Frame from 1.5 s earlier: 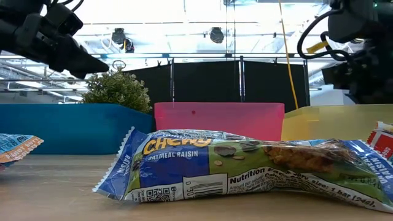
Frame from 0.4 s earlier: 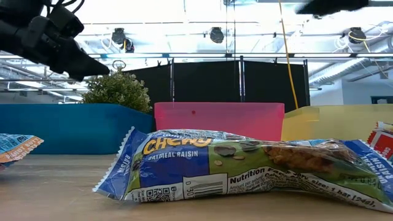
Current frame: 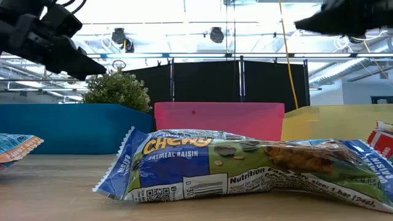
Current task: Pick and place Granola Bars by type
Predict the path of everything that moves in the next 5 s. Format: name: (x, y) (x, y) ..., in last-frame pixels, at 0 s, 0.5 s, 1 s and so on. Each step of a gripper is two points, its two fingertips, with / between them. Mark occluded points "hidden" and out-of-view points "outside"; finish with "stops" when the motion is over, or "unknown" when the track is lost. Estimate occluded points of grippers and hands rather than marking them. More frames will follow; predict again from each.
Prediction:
blue and orange granola bar: (11, 149) (11, 149) (11, 149) (11, 149) (11, 149) (11, 149) (22, 78) (67, 57) hidden hidden hidden
robot's left gripper: (105, 69)/(103, 68) (105, 61)/(103, 60) (80, 53)/(74, 51) (6, 63)/outside outside outside outside (86, 59)/(84, 58) (92, 122)/(91, 123) (87, 140)/(84, 140) (104, 88)/(97, 86)
robot's right gripper: (295, 26)/(295, 26) (308, 32)/(308, 32) (298, 57)/(298, 57) (296, 62)/(296, 62) (297, 58)/(297, 58) stops

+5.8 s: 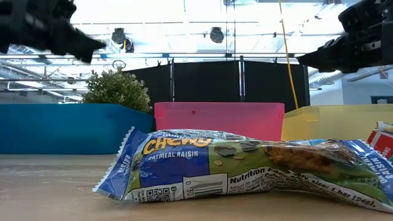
blue and red granola bar: (383, 142) (383, 142) (383, 142) (383, 142) (384, 143) (387, 144) (355, 65) (333, 34) (329, 75) (331, 107) (323, 108)
robot's left gripper: (105, 46)/(105, 46) (104, 75)/(104, 75) (103, 84)/(103, 84) (101, 87)/(101, 87) (99, 94)/(98, 94) (98, 94)/(98, 94) (99, 94)/(98, 94) (98, 93)/(96, 93) (99, 93)/(97, 93) stops
robot's right gripper: (298, 65)/(298, 65) (287, 54)/(287, 54) (310, 39)/(310, 39) outside/(363, 98) outside outside (382, 101)/(375, 102) (291, 17)/(290, 18) (302, 73)/(302, 74) (320, 115)/(320, 115) (312, 114)/(312, 113)

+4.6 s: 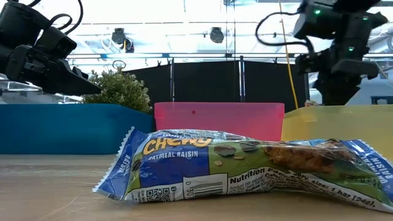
blue and red granola bar: (332, 113) (321, 107) hidden hidden hidden hidden hidden hidden hidden hidden hidden
robot's left gripper: (100, 91)/(98, 90) (100, 92)/(97, 92) (99, 93)/(97, 93) (100, 92)/(97, 92) (99, 92)/(97, 92) (99, 92)/(97, 92) (99, 92)/(97, 92) (86, 34)/(81, 32) (47, 61)/(8, 52) outside outside
robot's right gripper: (323, 122)/(323, 122) (311, 117)/(311, 116) (305, 128)/(305, 128) (308, 135)/(308, 135) (311, 138)/(308, 137) (301, 83)/(299, 85) (289, 33)/(289, 33) (295, 66)/(295, 66) (295, 67)/(295, 67) stops

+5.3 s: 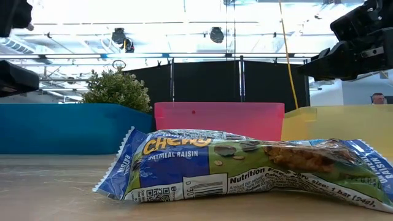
blue and orange granola bar: hidden (5, 102) (76, 15) (94, 76) hidden hidden hidden hidden hidden hidden hidden
robot's left gripper: outside outside (79, 25)/(77, 24) (93, 83)/(93, 83) (96, 128)/(95, 128) (92, 137)/(88, 139) (109, 96)/(99, 95) (93, 45)/(92, 45) (91, 52)/(91, 52) (91, 53)/(90, 53) (91, 57)/(88, 56)
robot's right gripper: (296, 69)/(296, 69) (296, 69)/(296, 69) (296, 69)/(296, 69) (296, 68)/(296, 68) (296, 69)/(296, 69) (296, 69)/(296, 69) (296, 70)/(296, 70) (294, 59)/(294, 59) (263, 29)/(263, 29) (242, 51)/(234, 53) (226, 113)/(209, 110)

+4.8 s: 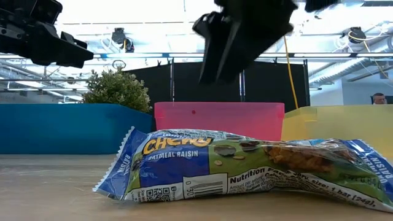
blue and green granola bar: (198, 147) (198, 147) (197, 147) (188, 124) (196, 111) (208, 104) hidden hidden hidden hidden hidden
robot's left gripper: (92, 54)/(89, 53) (91, 58)/(87, 57) (90, 61)/(86, 60) (90, 62)/(86, 60) (91, 60)/(87, 59) (91, 60)/(87, 59) (91, 60)/(87, 59) (91, 61)/(87, 60) (91, 59)/(87, 58) (94, 59)/(91, 57) (168, 21)/(163, 17)
robot's right gripper: (222, 89)/(206, 90) (224, 115)/(207, 113) (230, 159)/(215, 153) (223, 158)/(220, 157) (213, 70)/(213, 71) (220, 131)/(220, 130) (227, 146)/(227, 145) (225, 97)/(224, 97) (260, 6)/(260, 6) (287, 52)/(287, 52) (288, 57)/(288, 57)

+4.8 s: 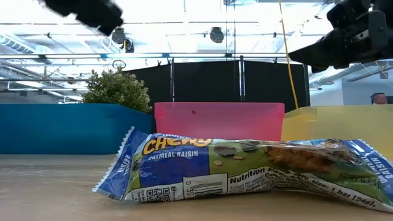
blue and brown granola bar: (286, 153) (286, 153) (284, 150) (255, 147) (220, 148) (200, 152) (201, 149) (203, 144) (211, 56) hidden hidden
robot's left gripper: (123, 20)/(118, 16) (237, 83)/(230, 84) (240, 159)/(233, 173) (202, 169)/(192, 177) (192, 141)/(177, 145) (187, 143)/(151, 152) (189, 167)/(163, 182) (185, 155)/(183, 156) (206, 41)/(205, 41) (206, 122)/(206, 123) (204, 129)/(203, 132)

